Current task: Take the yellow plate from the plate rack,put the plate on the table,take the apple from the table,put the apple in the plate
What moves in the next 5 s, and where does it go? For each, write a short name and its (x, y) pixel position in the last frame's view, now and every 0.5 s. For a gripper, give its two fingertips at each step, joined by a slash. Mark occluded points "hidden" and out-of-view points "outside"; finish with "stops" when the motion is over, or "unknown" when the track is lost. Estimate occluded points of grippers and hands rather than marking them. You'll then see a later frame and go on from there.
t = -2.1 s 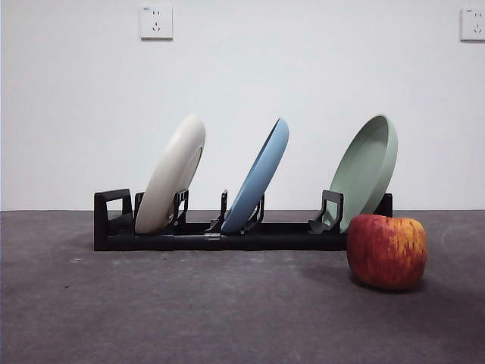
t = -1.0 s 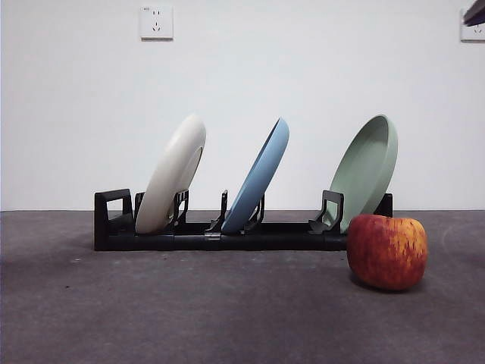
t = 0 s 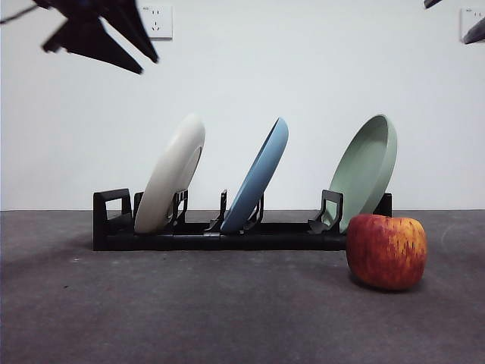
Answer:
pale cream plate: (171, 174) (171, 174) (169, 170) (136, 85) (97, 7) (159, 97) (143, 254) (143, 284) stops
left gripper: (142, 72)/(158, 61) (176, 122)/(192, 115) (189, 127)/(196, 127) (165, 36)/(173, 37) outside (221, 78)/(227, 86) (185, 262)/(192, 274) (185, 277)/(226, 317) outside outside outside
right gripper: (425, 8)/(464, 42) (425, 8)/(464, 42) (426, 8)/(465, 42) (425, 8)/(464, 42) (425, 8)/(464, 42) (426, 8)/(464, 42) (427, 9)/(465, 43) (427, 10)/(465, 44) (454, 8)/(464, 17) (402, 77)/(451, 90) (323, 189)/(397, 191)

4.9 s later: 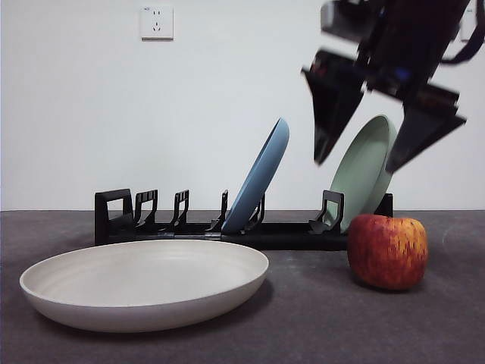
red and yellow apple: (387, 252) (372, 228) (313, 139) (201, 178) (156, 250) (153, 255) stops
right gripper: (318, 163)/(389, 171) (324, 234)/(402, 220) (276, 146)/(347, 136) (162, 187)/(234, 178) (114, 265)/(192, 246) (109, 270)/(191, 250) (116, 215)/(207, 214) (173, 32)/(242, 63) outside outside (437, 21)/(441, 27)

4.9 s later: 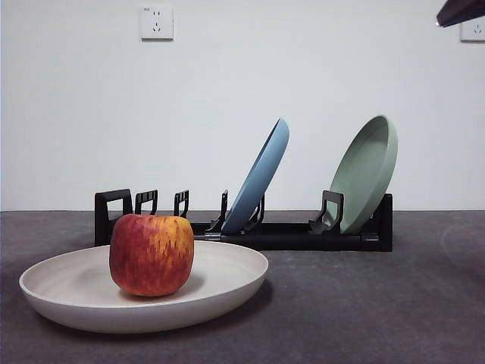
left gripper: outside (15, 12)/(21, 7) (25, 34)/(31, 28) outside outside outside outside outside outside outside outside
right gripper: (437, 21)/(441, 27) (437, 22)/(441, 27) (437, 21)/(441, 27) (437, 21)/(441, 27) (437, 21)/(441, 27) (437, 21)/(441, 27) (437, 21)/(441, 27) (437, 21)/(441, 27) (437, 21)/(441, 27) (437, 21)/(441, 27) (457, 17)/(460, 22)

